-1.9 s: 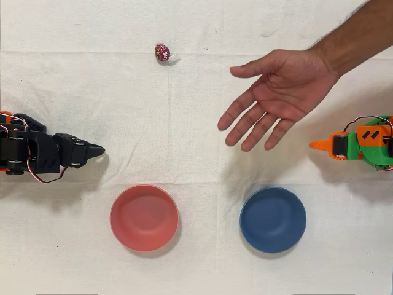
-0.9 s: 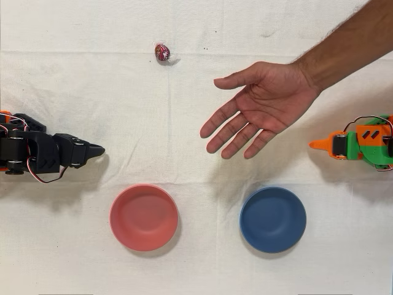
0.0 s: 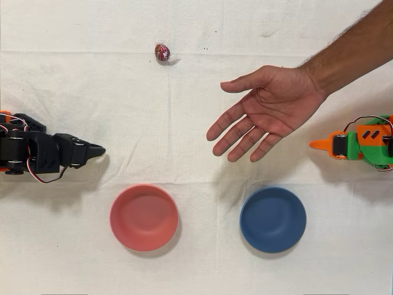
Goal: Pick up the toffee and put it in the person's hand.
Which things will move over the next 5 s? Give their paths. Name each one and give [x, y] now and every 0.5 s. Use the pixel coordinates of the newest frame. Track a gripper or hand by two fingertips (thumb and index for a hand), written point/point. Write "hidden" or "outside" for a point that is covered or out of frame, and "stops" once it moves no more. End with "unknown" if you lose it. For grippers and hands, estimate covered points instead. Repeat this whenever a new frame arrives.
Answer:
person's hand: [222, 86]/[208, 138] [217, 80]/[203, 134] [222, 85]/[208, 139] [222, 81]/[210, 135] [226, 82]/[214, 136] [228, 84]/[215, 138] [227, 85]/[215, 138] [224, 84]/[212, 137] [223, 84]/[211, 136] [222, 82]/[210, 133] [219, 80]/[208, 131]
gripper: [103, 149]/[103, 149] [107, 147]/[109, 148] [106, 144]/[111, 146] [115, 141]/[125, 143] [137, 117]/[151, 116] [152, 97]/[168, 94] [155, 77]/[172, 71] [155, 65]/[171, 58] [159, 57]/[176, 51] [156, 55]/[173, 49] [155, 58]/[172, 53]

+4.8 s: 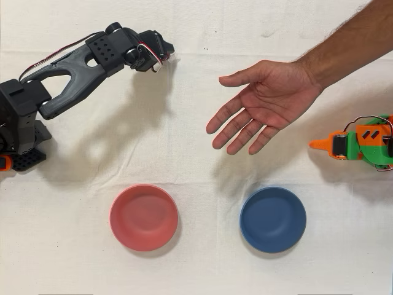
red wrapped toffee: [162, 52] [162, 52] [164, 56] [166, 61] [168, 67] [178, 81] [188, 94] [199, 105] [216, 102] [230, 100] [241, 100]
person's hand: [220, 80]/[208, 132] [219, 79]/[207, 130] [219, 77]/[208, 129] [221, 74]/[211, 128] [222, 71]/[213, 127] [221, 71]/[212, 128] [220, 70]/[212, 129] [216, 68]/[209, 129] [205, 63]/[195, 127] [204, 59]/[193, 125] [205, 57]/[194, 124]
gripper: [155, 57]/[172, 52] [156, 57]/[170, 54] [157, 57]/[170, 53] [162, 60]/[174, 56] [164, 69]/[177, 65] [173, 82]/[186, 79] [185, 99]/[198, 98] [200, 105]/[212, 105] [217, 102]/[229, 101] [231, 100]/[243, 100] [241, 98]/[252, 99]

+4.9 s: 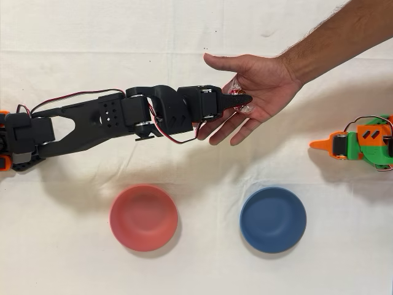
red wrapped toffee: [239, 100] [246, 102] [248, 110] [326, 82] hidden hidden hidden hidden hidden hidden hidden
person's hand: [205, 57]/[193, 124] [206, 57]/[194, 124] [212, 61]/[205, 133] [281, 54]/[294, 122] outside outside outside outside outside outside outside
gripper: [240, 98]/[251, 99] [241, 98]/[253, 99] [239, 97]/[252, 98] [206, 110]/[220, 108] [151, 134]/[156, 134] [121, 142]/[121, 142] [110, 150]/[110, 150] [107, 149]/[107, 149] stops

